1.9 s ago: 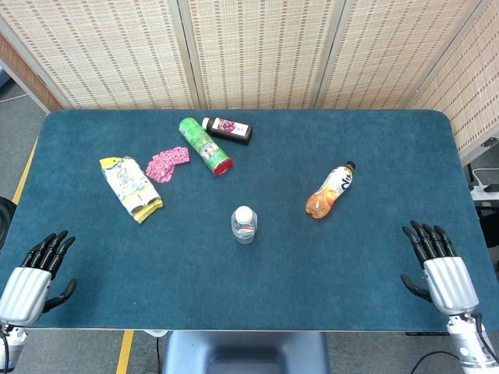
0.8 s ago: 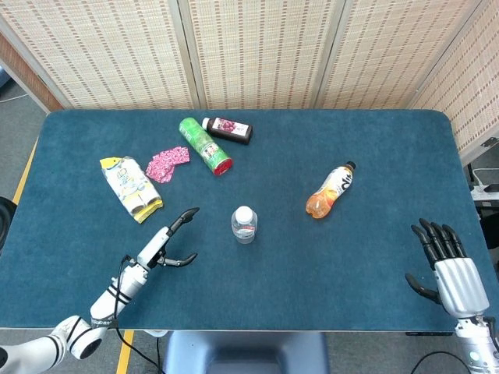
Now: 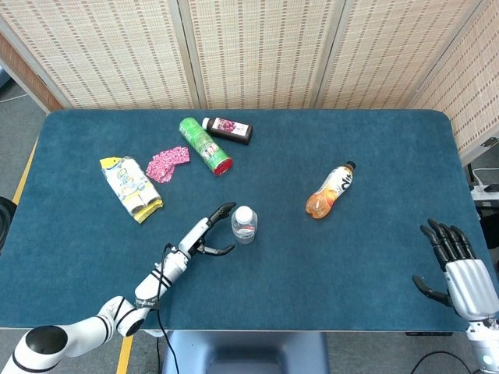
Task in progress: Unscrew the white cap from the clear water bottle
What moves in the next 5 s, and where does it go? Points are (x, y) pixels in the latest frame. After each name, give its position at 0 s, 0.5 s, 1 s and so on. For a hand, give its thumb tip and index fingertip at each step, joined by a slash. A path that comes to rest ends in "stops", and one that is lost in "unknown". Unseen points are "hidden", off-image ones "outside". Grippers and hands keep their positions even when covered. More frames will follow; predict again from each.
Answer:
clear water bottle: (244, 226) (244, 226) (247, 228) (247, 236) stops
white bottle cap: (244, 214) (244, 214) (248, 221) (246, 222) (247, 224) (252, 225) (252, 221) (247, 219) (249, 217) (251, 219) (253, 222)
left robot hand: (234, 246)/(235, 204) (249, 241)/(251, 200) (255, 239)/(258, 217) (256, 244)/(261, 226) (257, 246)/(262, 230) (261, 247)/(258, 224) (261, 245)/(254, 217) (259, 244)/(252, 218) (258, 242)/(251, 216) (260, 243)/(252, 216) (262, 245)/(253, 216)
right robot hand: (413, 277)/(421, 227) (415, 277)/(423, 227) (412, 278)/(419, 228) (375, 272)/(371, 225) (331, 251)/(318, 216) (292, 233)/(276, 210) (269, 233)/(253, 214) (264, 231)/(249, 211) (268, 229)/(253, 208) (268, 229)/(253, 209) (265, 232)/(250, 211)

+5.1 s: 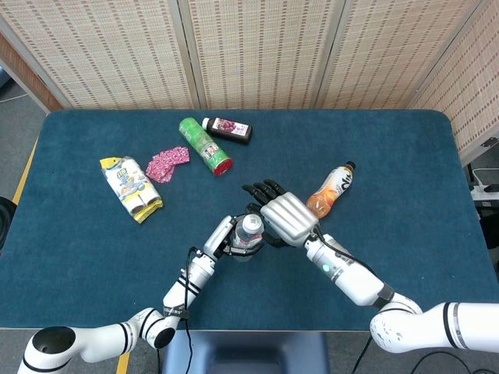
clear water bottle: (247, 238) (246, 238) (247, 238) (248, 237) (249, 238) (248, 238) (248, 239) (247, 237) (247, 238) (248, 240) (237, 231)
white bottle cap: (253, 223) (250, 224) (252, 224) (253, 223) (255, 226) (253, 225) (256, 225) (257, 222) (256, 222) (263, 216) (261, 219)
left robot hand: (263, 245)/(253, 216) (259, 249)/(251, 218) (261, 246)/(252, 217) (263, 245)/(253, 216) (263, 246)/(253, 218) (261, 248)/(253, 218) (262, 248)/(254, 218) (262, 245)/(252, 216) (261, 246)/(252, 217) (263, 249)/(254, 220) (252, 236)/(240, 210)
right robot hand: (264, 234)/(249, 212) (257, 246)/(238, 225) (267, 230)/(251, 208) (269, 236)/(251, 213) (263, 241)/(247, 220) (261, 245)/(248, 230) (263, 241)/(255, 230) (266, 234)/(254, 214) (266, 231)/(249, 205) (266, 225)/(250, 199) (277, 226)/(260, 196)

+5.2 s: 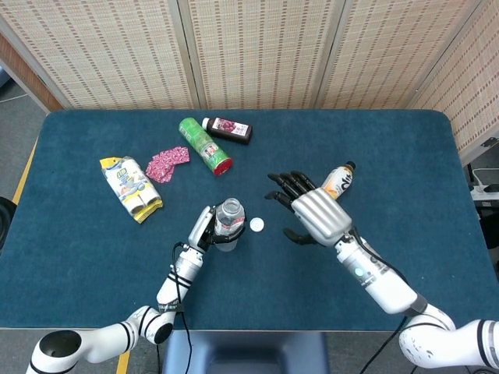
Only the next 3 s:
clear water bottle: (228, 224) (218, 225) (214, 228) (209, 229) (203, 228) (200, 227) (196, 226)
left robot hand: (244, 227)/(229, 203) (232, 230)/(228, 203) (230, 233)/(229, 203) (223, 233)/(216, 194) (217, 233)/(208, 192) (207, 233)/(198, 191) (194, 233)/(185, 188)
right robot hand: (285, 230)/(266, 197) (303, 249)/(282, 213) (300, 252)/(278, 216) (300, 252)/(277, 214) (298, 253)/(275, 213) (297, 254)/(273, 214) (296, 256)/(271, 215)

